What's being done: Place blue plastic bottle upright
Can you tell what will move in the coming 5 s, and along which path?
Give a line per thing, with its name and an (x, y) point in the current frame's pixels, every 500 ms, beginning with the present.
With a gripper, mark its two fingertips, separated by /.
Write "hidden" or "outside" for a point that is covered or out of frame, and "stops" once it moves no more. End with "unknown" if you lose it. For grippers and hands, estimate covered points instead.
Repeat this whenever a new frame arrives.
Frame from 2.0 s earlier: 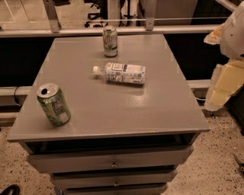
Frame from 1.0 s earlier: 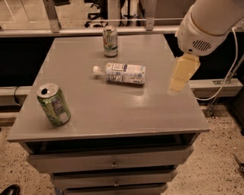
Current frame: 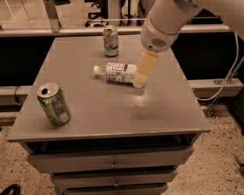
clear plastic water bottle: (121, 73) (121, 73) (121, 73) (121, 73) (120, 70) (118, 65) (113, 60) (114, 53) (114, 47) (114, 43) (114, 42)
robot gripper: (138, 86)/(139, 77) (118, 83)/(120, 73) (110, 82)/(112, 70) (112, 81)/(114, 68) (113, 77)/(115, 66) (111, 71)/(113, 61) (106, 64)/(109, 54) (107, 55)/(109, 45) (108, 49)/(111, 39) (109, 44)/(112, 34) (110, 43)/(113, 34)

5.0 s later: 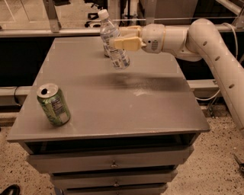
clear plastic water bottle: (114, 42) (120, 38) (127, 37) (135, 42) (145, 46) (154, 49) (159, 51) (160, 56) (159, 62) (162, 65) (162, 66)
robot gripper: (110, 43)/(113, 34) (118, 42)/(121, 32) (125, 42)/(128, 30) (132, 46)/(137, 35) (142, 50)/(147, 39) (151, 53)/(156, 42) (156, 55)/(161, 44) (157, 59)/(163, 49) (157, 63)/(163, 54) (160, 67)/(166, 58) (161, 72)/(167, 58)

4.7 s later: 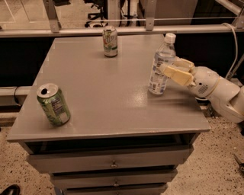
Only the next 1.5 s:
robot gripper: (161, 68)/(167, 59) (161, 74)/(168, 58) (162, 79)/(169, 56) (163, 83)/(169, 54)

